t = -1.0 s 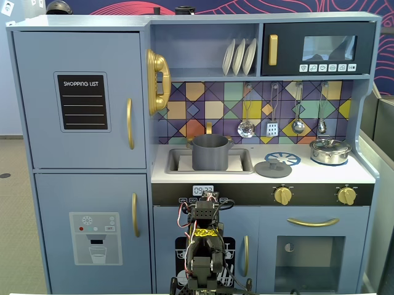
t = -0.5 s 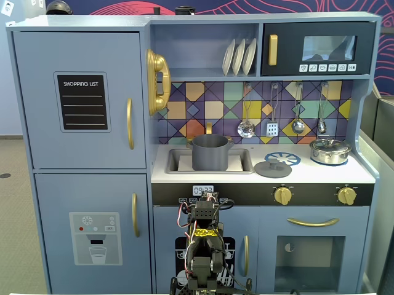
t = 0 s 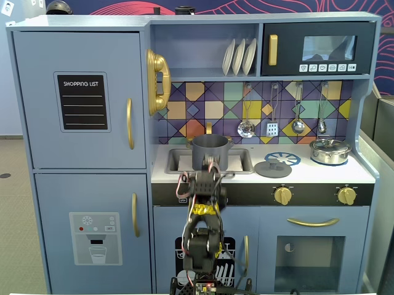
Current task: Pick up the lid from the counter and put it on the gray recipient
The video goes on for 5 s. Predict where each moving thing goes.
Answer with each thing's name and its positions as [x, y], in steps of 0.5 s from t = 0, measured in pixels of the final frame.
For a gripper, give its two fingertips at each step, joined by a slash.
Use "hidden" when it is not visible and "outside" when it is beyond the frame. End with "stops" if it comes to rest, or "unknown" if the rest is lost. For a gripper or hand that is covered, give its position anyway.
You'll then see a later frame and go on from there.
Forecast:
gray round lid: [273, 168] [273, 168] [273, 168] [273, 168] [273, 168] [281, 168] [270, 155] [239, 129] [224, 133] [212, 136] [212, 138]
black robot gripper: [209, 184]/[212, 184] [231, 159]/[243, 161] [251, 158]/[268, 161] [261, 162]/[277, 162] [269, 163]/[283, 164] [278, 163]/[284, 163] [265, 150]/[272, 151] [234, 125]/[241, 126] [220, 129]/[227, 129] [209, 132]/[216, 132] [207, 133]/[215, 133]

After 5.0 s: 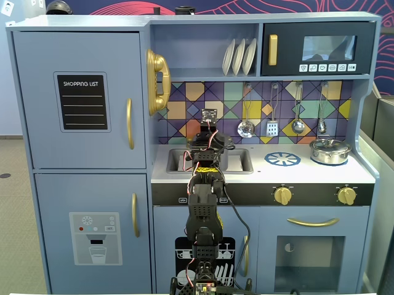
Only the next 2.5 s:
black robot gripper: [207, 133]/[215, 133] [206, 133]/[219, 134] [205, 144]/[218, 144] [205, 161]/[214, 161] [207, 198]/[211, 198] [207, 212]/[210, 212]

